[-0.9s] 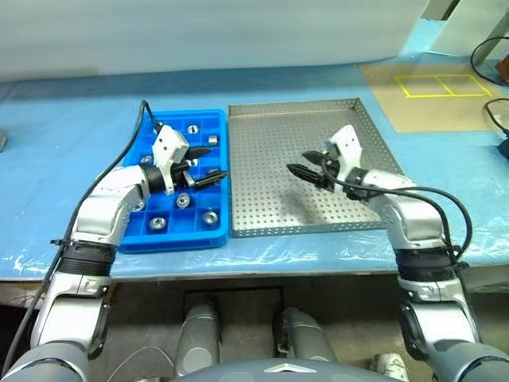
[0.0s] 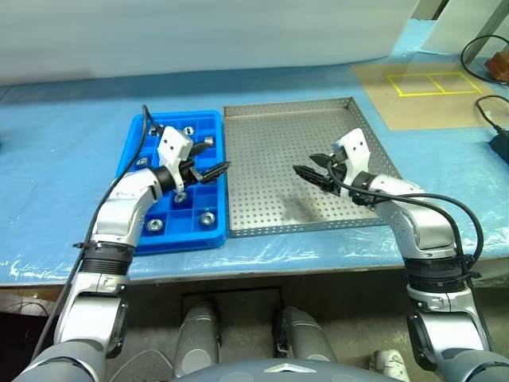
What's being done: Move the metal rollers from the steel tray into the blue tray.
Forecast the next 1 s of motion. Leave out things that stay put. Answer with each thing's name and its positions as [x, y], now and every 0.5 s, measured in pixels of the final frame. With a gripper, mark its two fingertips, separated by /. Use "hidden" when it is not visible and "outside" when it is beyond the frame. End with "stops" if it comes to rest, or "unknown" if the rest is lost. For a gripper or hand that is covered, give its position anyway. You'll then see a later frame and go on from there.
left gripper: [231, 162]/[212, 143] [228, 160]/[208, 142] [226, 153]/[204, 135]
right gripper: [293, 166]/[309, 156] [286, 154]/[303, 142] [289, 159]/[307, 149]

